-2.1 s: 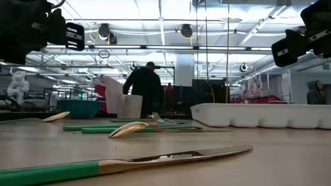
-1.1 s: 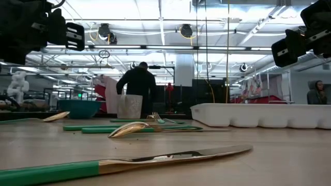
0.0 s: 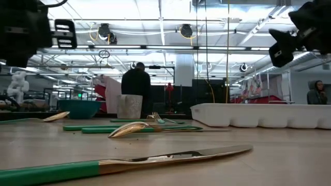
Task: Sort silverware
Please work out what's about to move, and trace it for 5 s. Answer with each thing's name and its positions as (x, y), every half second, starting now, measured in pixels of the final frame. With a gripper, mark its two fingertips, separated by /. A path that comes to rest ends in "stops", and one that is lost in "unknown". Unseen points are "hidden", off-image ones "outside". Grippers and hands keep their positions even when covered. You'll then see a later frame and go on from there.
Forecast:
robot's left gripper: (19, 17)/outside (46, 39)/(23, 35) (101, 30)/(94, 27) outside outside outside outside outside (91, 27)/(94, 20) (94, 34)/(97, 29) (95, 33)/(99, 27)
robot's right gripper: (284, 13)/(268, 30) (263, 9)/(256, 24) (255, 28)/(254, 41) (263, 3)/(260, 17) outside/(264, 6) outside outside outside/(301, 15) outside/(325, 54) outside outside

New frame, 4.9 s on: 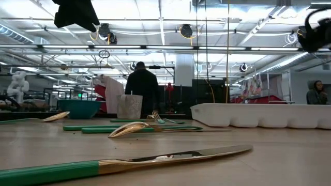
gold spoon with green handle: hidden hidden hidden hidden (330, 74) (309, 73) (288, 71) (264, 73) (269, 84) (275, 106) hidden
robot's left gripper: (96, 33)/(99, 27) (96, 33)/(99, 26) (96, 33)/(100, 26) (97, 33)/(101, 27) (97, 33)/(100, 27) (97, 33)/(100, 27) (97, 33)/(100, 27) (97, 33)/(100, 27) (99, 34)/(103, 29) (100, 35)/(103, 29) (101, 38)/(105, 33)
robot's right gripper: outside outside outside outside (323, 60)/(323, 60) (276, 21)/(276, 21) (266, 34)/(266, 34) (248, 58)/(248, 58) (257, 72)/(257, 72) (263, 101)/(263, 101) (257, 106)/(256, 106)

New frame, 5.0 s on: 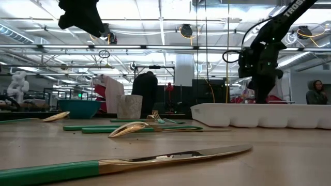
robot's left gripper: (101, 38)/(105, 34) (102, 42)/(106, 38) (105, 40)/(109, 35) (105, 40)/(108, 36) (104, 38)/(108, 34) (101, 30)/(104, 24) (102, 30)/(106, 25) (103, 33)/(107, 29) stops
robot's right gripper: (257, 106)/(256, 106) (256, 105)/(255, 106) (252, 64)/(250, 66) (290, 54)/(287, 64) (176, 60)/(180, 64) (160, 80)/(165, 82) (166, 88)/(163, 87) (162, 96)/(159, 94) (164, 97)/(168, 99) (162, 106)/(167, 107) (164, 113)/(170, 113)

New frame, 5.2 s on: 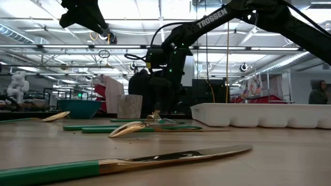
gold fork with green handle: (166, 120) (166, 120) (166, 120) (166, 120) (168, 120) (169, 119) (168, 118) (167, 117) (167, 117) (168, 112) (169, 103)
gold fork with green handle: (158, 118) (158, 118) (158, 118) (158, 118) (157, 118) (157, 118) (154, 119) (152, 119) stops
robot's right gripper: (162, 113)/(168, 113) (163, 116)/(169, 116) (163, 116)/(169, 115) (164, 118)/(171, 116) (167, 118)/(171, 117) (171, 121)/(171, 121) (167, 109)/(167, 109) (162, 103)/(163, 103) (162, 116)/(166, 114) (170, 118)/(170, 118) (165, 102)/(165, 102)

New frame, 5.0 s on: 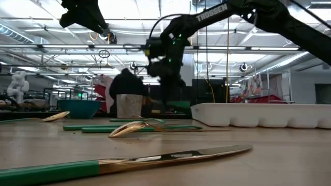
gold fork with green handle: (169, 103) (191, 40) (220, 19) (232, 43) (239, 76) (245, 92) hidden hidden hidden hidden hidden
robot's right gripper: (165, 102)/(165, 102) (192, 35)/(192, 35) (226, 15)/(226, 15) (228, 41)/(228, 41) (240, 78)/(240, 78) (246, 92)/(246, 92) (247, 99)/(247, 99) (251, 111)/(251, 111) (250, 113)/(253, 116) (240, 97)/(244, 104) (225, 36)/(227, 41)

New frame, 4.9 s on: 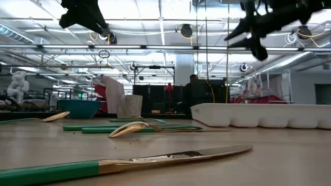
gold fork with green handle: (151, 119) (151, 119) (151, 119) (151, 119) (151, 119) (151, 119) (152, 116) (152, 93) (147, 34) hidden hidden
robot's left gripper: (103, 34)/(107, 29) (114, 30)/(118, 24) (111, 29)/(115, 23) (106, 32)/(109, 26) (94, 36)/(97, 30) (85, 35)/(88, 30) (86, 35)/(90, 30) (87, 35)/(90, 30) (87, 35)/(91, 30) (104, 21)/(107, 15) outside
robot's right gripper: (223, 39)/(226, 46) (195, 50)/(198, 53) (155, 85)/(159, 86) (140, 105)/(144, 105) (134, 109)/(142, 109) (134, 117)/(142, 116) (143, 118)/(143, 118) (143, 100)/(143, 100) (151, 32)/(151, 32) outside outside

